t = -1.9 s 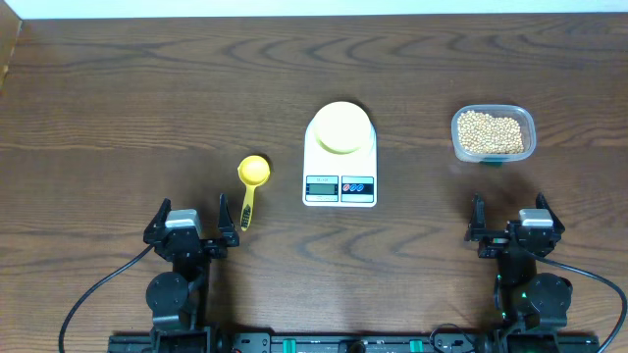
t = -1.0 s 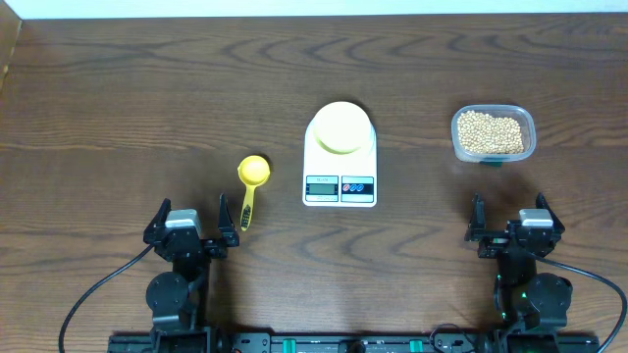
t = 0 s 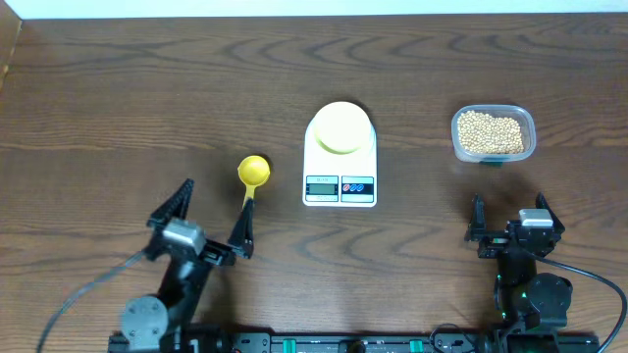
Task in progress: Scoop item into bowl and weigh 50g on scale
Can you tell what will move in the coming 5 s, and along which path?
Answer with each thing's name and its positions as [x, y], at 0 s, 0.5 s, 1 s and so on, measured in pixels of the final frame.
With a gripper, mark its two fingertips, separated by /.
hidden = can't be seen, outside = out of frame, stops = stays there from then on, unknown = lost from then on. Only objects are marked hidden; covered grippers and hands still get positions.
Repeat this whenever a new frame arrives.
robot's left gripper: [193, 180]/[249, 200] [205, 174]/[253, 178] [207, 187]/[250, 175] [223, 192]/[263, 186] [234, 199]/[270, 197] [238, 197]/[268, 196] [246, 198]/[274, 197] [250, 199]/[274, 198] [260, 195]/[276, 193] [263, 196]/[274, 194] [265, 197]/[272, 195]

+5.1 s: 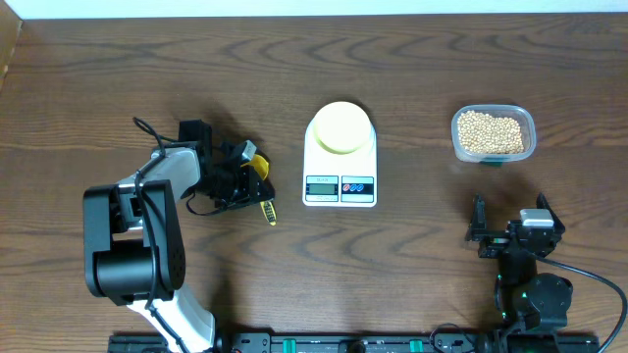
yellow measuring scoop: [258, 180] [262, 185] [260, 181] [254, 152] [248, 122] [242, 100] [265, 75] [286, 54] [301, 50] [322, 57] [328, 60]
robot's left gripper: [266, 197]/[271, 195] [271, 201]/[272, 200] [271, 202]/[272, 202] [272, 172]/[272, 172] [266, 137]/[267, 137] [264, 113]/[265, 113] [293, 96]/[293, 96] [315, 68]/[316, 68] [333, 61]/[333, 60] [354, 71]/[354, 70] [359, 71]/[359, 70]
robot's right gripper: [479, 196]/[536, 197] [479, 196]/[536, 197] [479, 196]/[536, 197] [479, 196]/[536, 197] [480, 193]/[539, 194] [472, 194]/[527, 176] [451, 127]/[496, 112] [393, 123]/[398, 119] [367, 114]/[368, 114] [372, 103]/[370, 105] [365, 96]/[363, 102]

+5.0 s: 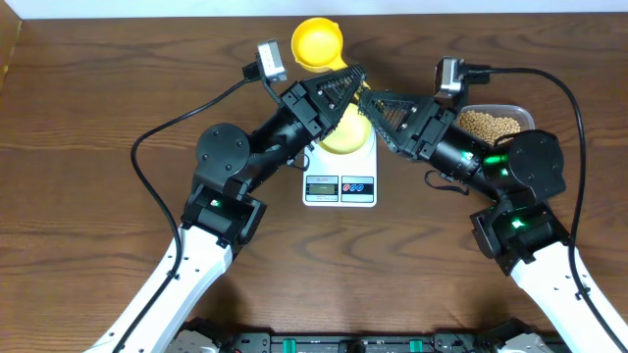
yellow measuring scoop: [329, 60] [328, 60] [326, 59] [326, 59] [326, 60] [327, 59] [339, 54] [393, 50] [453, 52] [469, 100] [477, 108]
robot's left gripper: [359, 71]/[359, 70] [357, 69]/[358, 69] [357, 68]/[357, 68] [357, 68]/[357, 68] [357, 69]/[357, 68] [358, 69]/[358, 69] [359, 78]/[365, 68] [355, 98]/[371, 83] [331, 137]/[364, 127] [291, 172]/[334, 162] [272, 189]/[319, 184]
robot's right gripper: [365, 95]/[363, 101] [364, 91]/[362, 96] [364, 88]/[362, 93] [364, 88]/[363, 91] [364, 88]/[363, 91] [363, 90]/[363, 90] [365, 87]/[365, 87] [393, 76]/[393, 76] [475, 76]/[475, 76] [474, 115]/[474, 115] [481, 118]/[481, 118]

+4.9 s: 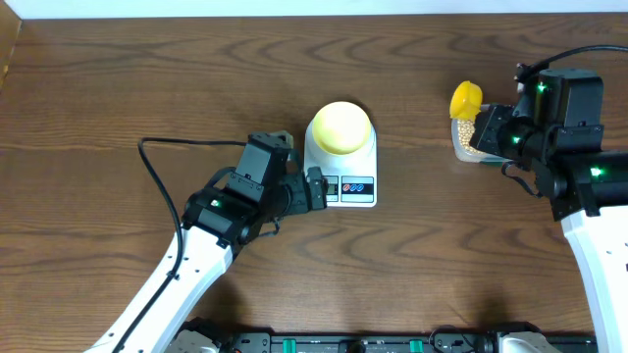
yellow measuring scoop: [471, 110] [493, 104] [507, 104] [510, 104] [510, 101] [509, 99] stops
robot's left gripper: [280, 188]/[326, 184] [270, 197]/[320, 195] [289, 189]/[337, 188] [299, 198]/[344, 197] [304, 187]/[348, 185] [303, 187]/[347, 186] [304, 186]/[348, 185] [305, 186]/[348, 185] [304, 189]/[347, 188] [305, 188]/[347, 188] [307, 176]/[354, 176]
robot's right gripper: [481, 119]/[481, 119] [502, 105]/[502, 105] [516, 118]/[516, 118] [518, 115]/[518, 115] [518, 113]/[518, 113] [517, 109]/[517, 109] stops

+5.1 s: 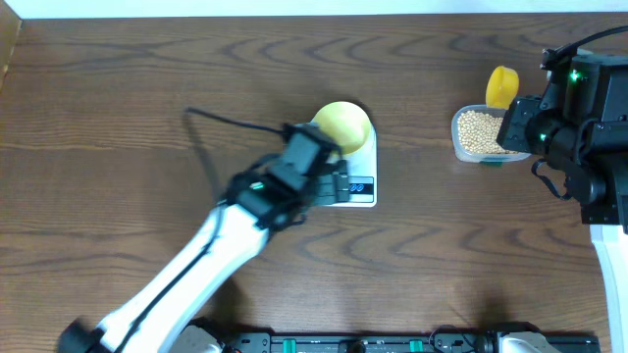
yellow measuring scoop: [504, 98] [500, 91] [496, 84] [492, 76] [509, 57] [527, 37] [534, 29] [535, 29] [537, 26] [544, 12] hidden
robot's left gripper: [293, 178]/[341, 176] [262, 176]/[308, 180] [236, 174]/[285, 177] [235, 174]/[284, 177] [235, 174]/[284, 177] [235, 174]/[284, 177] [235, 174]/[284, 177] [235, 174]/[284, 177] [235, 174]/[284, 177] [235, 174]/[284, 177] [236, 168]/[285, 172]
robot's right gripper: [513, 110]/[513, 110] [511, 107]/[511, 107] [499, 97]/[499, 97] [501, 86]/[501, 86] [519, 72]/[519, 72] [537, 44]/[537, 44] [538, 44]/[538, 44] [540, 44]/[540, 44] [540, 43]/[540, 43] [554, 1]/[554, 1] outside

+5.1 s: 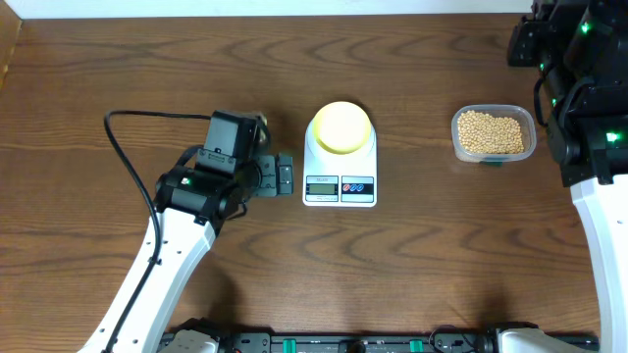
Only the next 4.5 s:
robot's left gripper: [241, 165]/[290, 167] [271, 179]/[318, 181] [298, 183]/[341, 186] [308, 182]/[350, 185] [307, 173]/[350, 178] [306, 171]/[349, 175] [303, 175]/[346, 179] [303, 180]/[345, 185] stops

